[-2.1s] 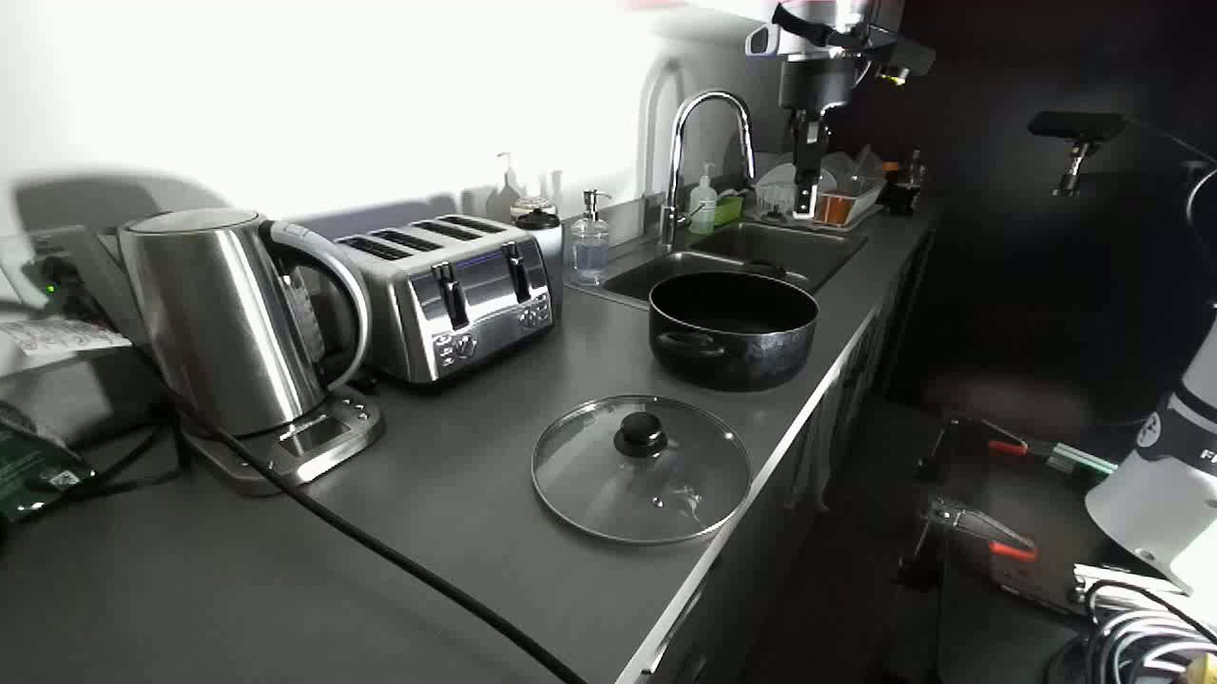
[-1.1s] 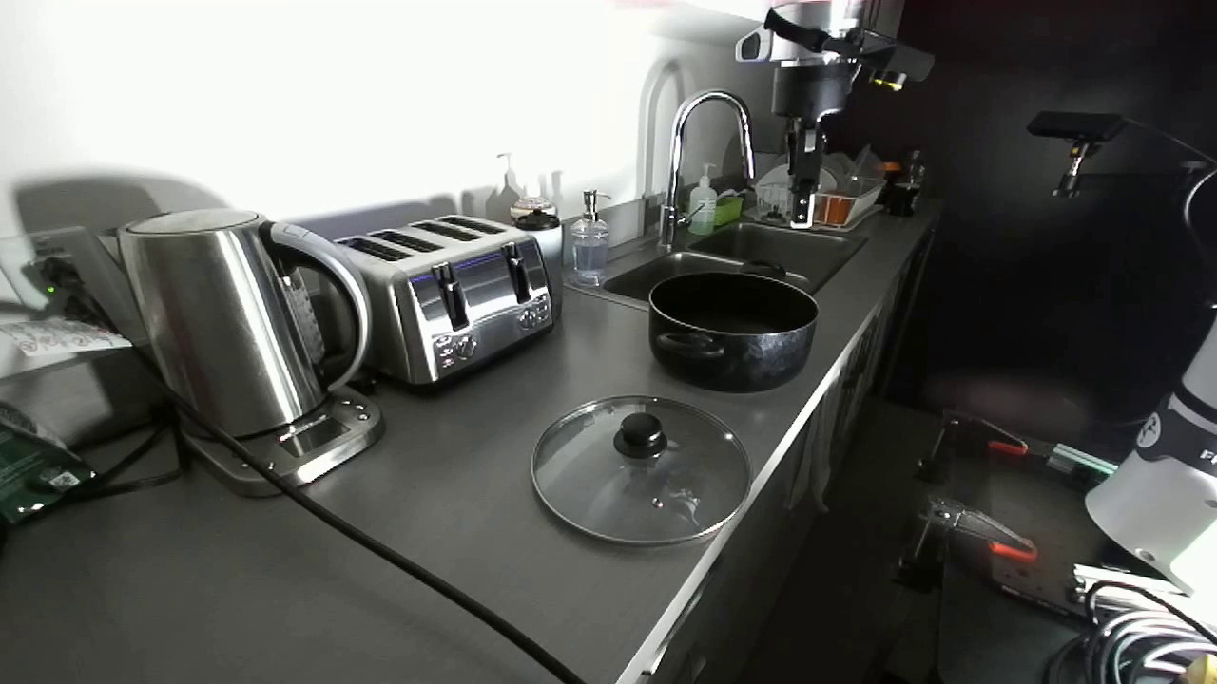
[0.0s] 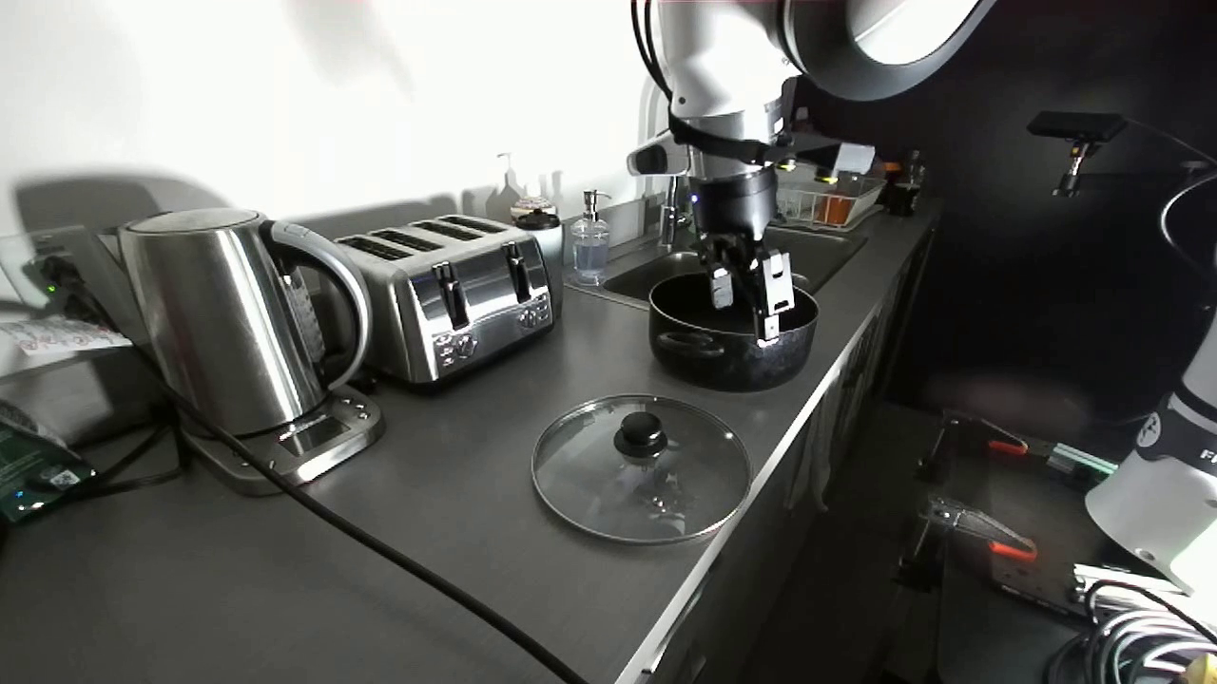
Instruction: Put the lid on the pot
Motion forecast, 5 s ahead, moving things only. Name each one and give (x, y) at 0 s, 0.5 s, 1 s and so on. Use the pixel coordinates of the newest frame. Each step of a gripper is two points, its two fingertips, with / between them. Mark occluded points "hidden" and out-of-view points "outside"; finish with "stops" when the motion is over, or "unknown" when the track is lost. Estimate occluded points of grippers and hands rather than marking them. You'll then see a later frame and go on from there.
glass lid with black knob: (641, 467) (641, 467) (641, 467) (641, 468) (643, 471) (643, 473) (654, 488) (677, 444) (702, 379) (707, 321) (719, 285)
gripper: (721, 305)/(760, 341) (683, 339)/(726, 377) (661, 386)/(707, 423) (633, 407)/(681, 446) (628, 421)/(663, 450) (629, 425)/(654, 445) (632, 438)/(662, 459) (666, 414)/(705, 436) (688, 330)/(728, 352) (696, 269)/(725, 288) (715, 244)/(731, 260)

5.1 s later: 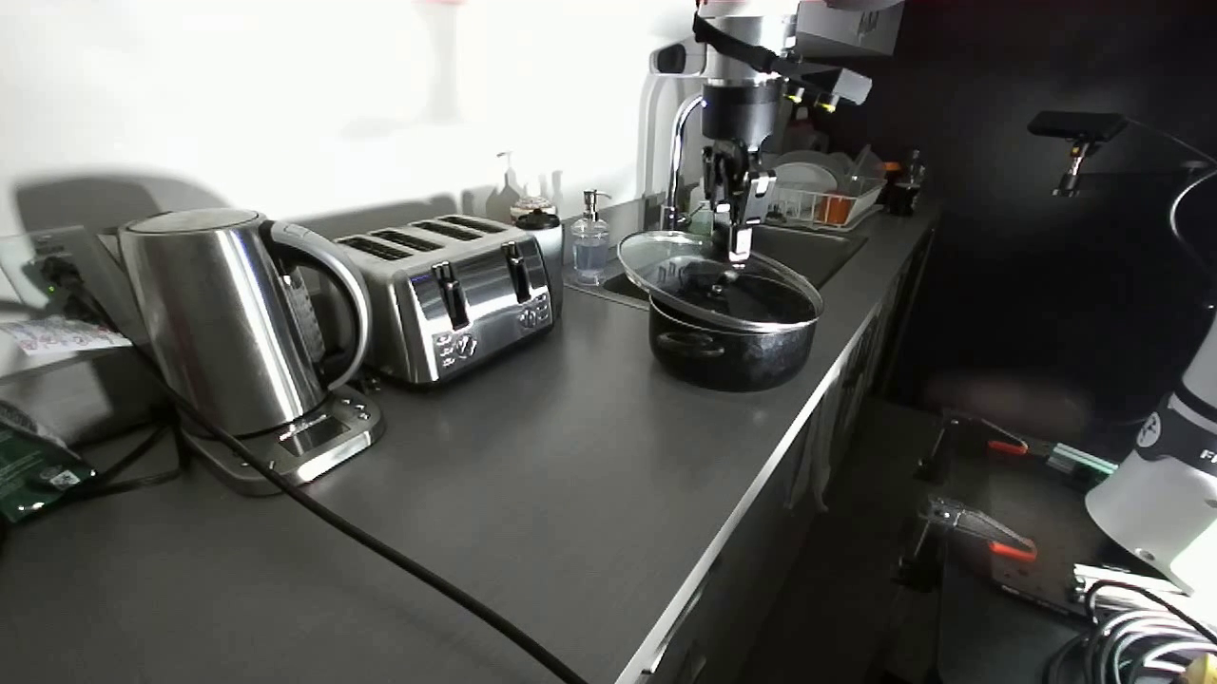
gripper: (718, 242)/(733, 257) (738, 235)/(744, 247) (736, 243)/(736, 255) (731, 254)/(727, 264) (727, 261)/(722, 270) (726, 268)/(719, 278) (727, 268)/(720, 277) (730, 269)/(722, 278) (734, 271)/(727, 279) stops

